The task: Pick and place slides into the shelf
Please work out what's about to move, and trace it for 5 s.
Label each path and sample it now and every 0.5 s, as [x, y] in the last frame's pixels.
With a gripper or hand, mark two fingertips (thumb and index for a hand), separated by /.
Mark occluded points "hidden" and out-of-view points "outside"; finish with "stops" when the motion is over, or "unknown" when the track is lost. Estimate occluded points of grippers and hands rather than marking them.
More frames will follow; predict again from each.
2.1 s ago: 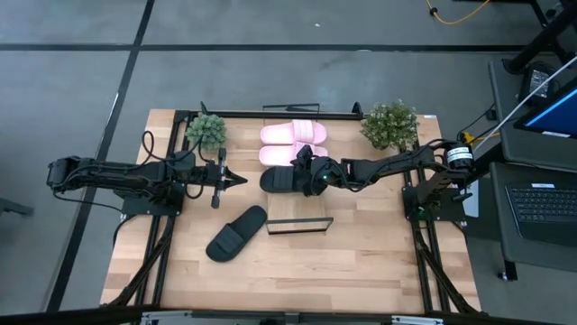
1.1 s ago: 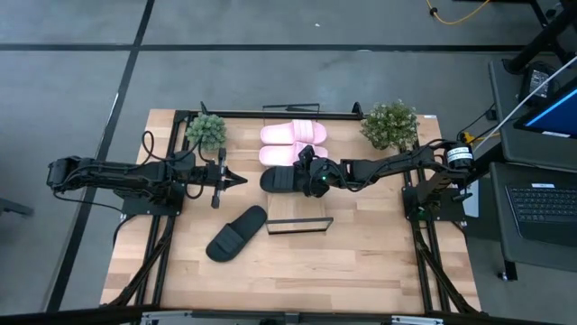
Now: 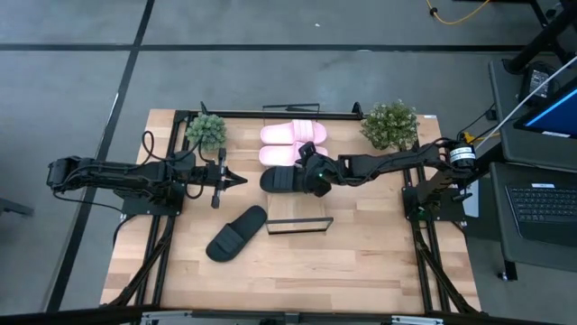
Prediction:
robot's left gripper: [248, 181]/[248, 181] [248, 181]/[248, 181] [248, 181]/[248, 181] [248, 181]/[248, 181] [247, 183]/[247, 183] [247, 182]/[247, 182] [247, 182]/[247, 182] [247, 182]/[247, 182] [246, 190]/[246, 190] [245, 195]/[245, 195] [237, 205]/[237, 205]
robot's right gripper: [300, 170]/[297, 162] [303, 160]/[302, 155] [305, 160]/[305, 159] [310, 159]/[310, 159] [321, 170]/[321, 169] [336, 170]/[336, 169] [340, 184]/[340, 183] stops

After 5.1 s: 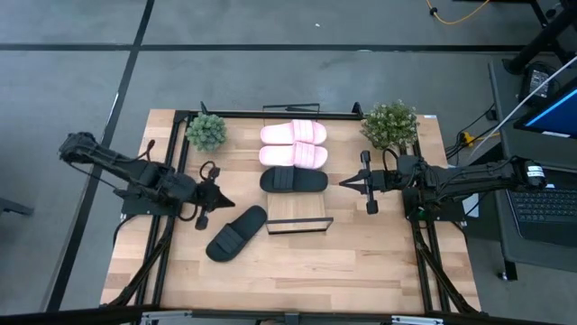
robot's left gripper: [235, 205]/[235, 205] [231, 221]/[231, 221] [231, 227]/[231, 227] [232, 239]/[232, 239] [220, 250]/[220, 250] [219, 252]/[219, 252] [218, 242]/[218, 242] [216, 237]/[216, 237] [216, 231]/[216, 231] [218, 234]/[218, 234] [216, 237]/[216, 237]

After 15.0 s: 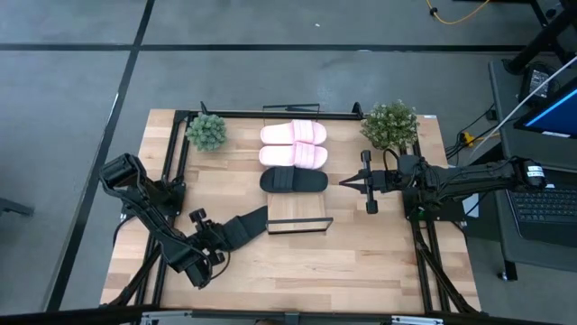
black slide sandal: [242, 228] [242, 228] [243, 227] [243, 227] [231, 230] [230, 226] [238, 221] [245, 211] [257, 202] [266, 202] [272, 209]
robot's left gripper: [221, 225]/[224, 231] [223, 223]/[225, 230] [226, 224]/[228, 229] [225, 224]/[225, 224] [213, 221]/[213, 221] [211, 216]/[211, 216] [220, 210]/[220, 210] [224, 200]/[224, 200] [235, 191]/[235, 191] [247, 192]/[247, 192] [252, 199]/[252, 199]

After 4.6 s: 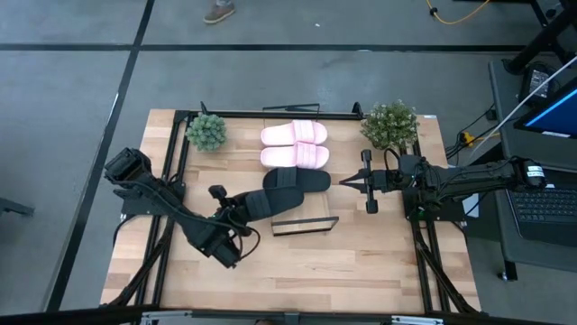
black slide sandal: [267, 203] [273, 210] [269, 191] [261, 181] [272, 182] [284, 183] [289, 185] [293, 190] [295, 197] stops
human hand: outside outside outside outside [102, 82]/[110, 87] [48, 189]/[57, 191] outside outside outside outside outside
robot's left gripper: [248, 193]/[248, 193] [255, 199]/[255, 199] [252, 181]/[252, 181] [243, 167]/[243, 167] [258, 165]/[258, 165] [267, 167]/[267, 167] [271, 172]/[271, 172] [275, 179]/[275, 179] [275, 183]/[275, 183] [276, 191]/[276, 191] [276, 189]/[276, 189]

